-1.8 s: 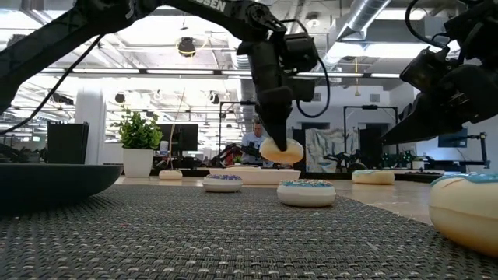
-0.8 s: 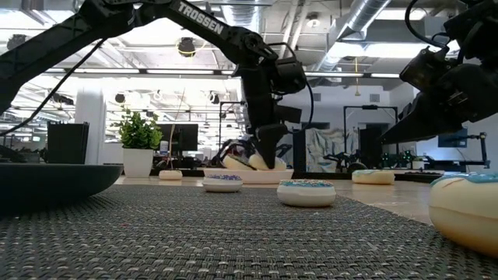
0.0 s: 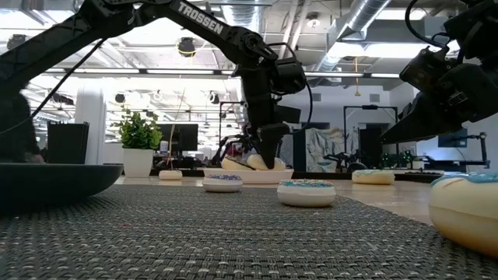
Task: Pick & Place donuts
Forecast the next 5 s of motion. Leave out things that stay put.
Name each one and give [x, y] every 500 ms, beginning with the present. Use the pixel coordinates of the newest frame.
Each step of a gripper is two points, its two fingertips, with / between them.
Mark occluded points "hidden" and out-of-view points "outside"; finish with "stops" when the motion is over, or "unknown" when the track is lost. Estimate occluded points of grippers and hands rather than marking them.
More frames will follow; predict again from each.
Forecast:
yellow donut with dark icing: [238, 166] [236, 170] [231, 172] stops
robot's left gripper: [269, 167]/[271, 169] [266, 164]/[271, 169] [260, 165]/[265, 171] [264, 153]/[269, 158] [255, 139]/[262, 144] [254, 121]/[260, 124] [201, 95]/[204, 89] [158, 85]/[152, 75] [151, 97]/[145, 88] stops
robot's right gripper: [380, 142]/[380, 142] [380, 142]/[380, 142] [380, 142]/[380, 142] [380, 142]/[380, 142] [381, 143]/[381, 143] [382, 146]/[382, 146] [385, 146]/[385, 146] [364, 118]/[364, 118] [304, 92]/[305, 94] [301, 96]/[295, 105] [315, 161]/[300, 160]

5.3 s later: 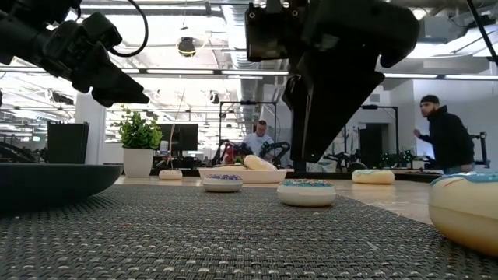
small white donut with blue sprinkled icing: [307, 193] [307, 193] [306, 193] [244, 139] [183, 85] [118, 75] [72, 119] [62, 144] [58, 162] stops
robot's left gripper: [150, 100]/[144, 90] [149, 101]/[143, 92] [149, 101]/[143, 92] [149, 101]/[143, 91] [149, 102]/[143, 91] [149, 102]/[143, 91] [148, 103]/[143, 92] [148, 103]/[143, 92] [148, 103]/[143, 92] [144, 108]/[138, 95] [143, 110]/[136, 100]
robot's right gripper: [312, 161]/[298, 161] [319, 197]/[303, 192] [311, 193]/[299, 190] [309, 193]/[300, 190] [242, 121]/[243, 129] [97, 44]/[112, 62] [59, 127]/[80, 134] [55, 122]/[85, 135] [101, 96]/[122, 112] [182, 119]/[187, 127] [282, 114]/[282, 119]

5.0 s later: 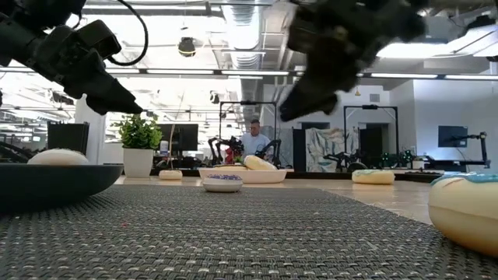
robot's left gripper: [143, 110]/[136, 100] [153, 99]/[156, 92] [177, 101]/[184, 100] [178, 143]/[188, 142] [176, 161]/[189, 162] [171, 162]/[187, 163] [165, 167]/[182, 169] [166, 166]/[183, 169] [165, 167]/[182, 169] [167, 179]/[184, 183] [167, 178]/[184, 182]
robot's right gripper: [282, 114]/[282, 119] [340, 122]/[339, 125] [360, 121]/[358, 125] stops

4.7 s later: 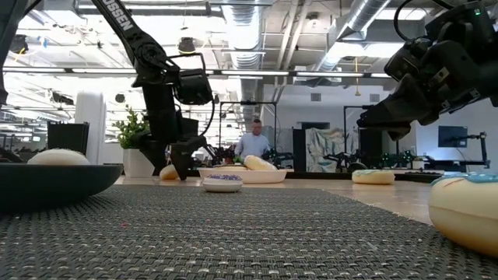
small cream donut: [170, 173] [170, 173] [171, 173] [171, 173] [171, 171] [167, 152] [140, 111] [70, 126] [10, 145] [1, 161] [0, 162]
robot's left gripper: [167, 178]/[185, 182] [167, 178]/[184, 182] [167, 179]/[181, 182] [168, 179]/[179, 182] [168, 175]/[179, 177] [162, 157]/[173, 158] [138, 117]/[146, 114] [65, 83]/[58, 69] [1, 162]/outside outside outside

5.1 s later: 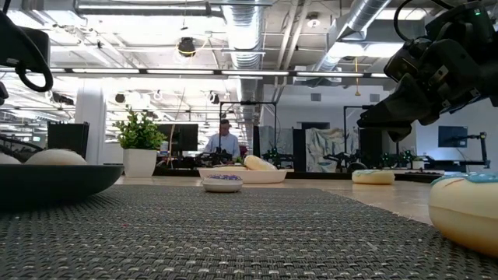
large donut with mint green icing: [373, 177] [373, 177] [373, 177] [373, 177] [373, 177] [373, 177] [373, 177] [373, 177] [373, 177] [369, 169] [315, 126]
robot's left gripper: outside outside [27, 99]/[21, 112] [92, 86]/[93, 86] [137, 95]/[137, 95] [161, 106]/[161, 106] [155, 117]/[155, 117] [156, 100]/[155, 99] [150, 107]/[150, 107] stops
robot's right gripper: [360, 120]/[358, 124] [360, 120]/[358, 124] [360, 120]/[357, 124] [360, 120]/[357, 124] [354, 119]/[353, 124] [317, 84]/[320, 92] [340, 118]/[355, 123] [367, 141]/[380, 140] [375, 178]/[394, 175] [374, 179]/[386, 178] [318, 133]/[325, 136]

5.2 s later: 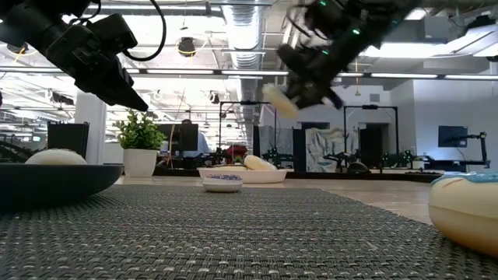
large donut with mint green icing: [281, 101] [224, 126] [228, 153] [228, 154] [228, 155] [230, 156] [231, 156] [228, 159] [227, 162] stops
robot's right gripper: [280, 108]/[286, 112] [225, 129]/[233, 130] [230, 156]/[237, 154] [231, 156]/[238, 154] [229, 156]/[242, 152] [232, 159]/[246, 154] [232, 159]/[242, 155] [229, 155]/[240, 152] [225, 148]/[240, 144] [245, 139]/[257, 133] [276, 118]/[280, 114]

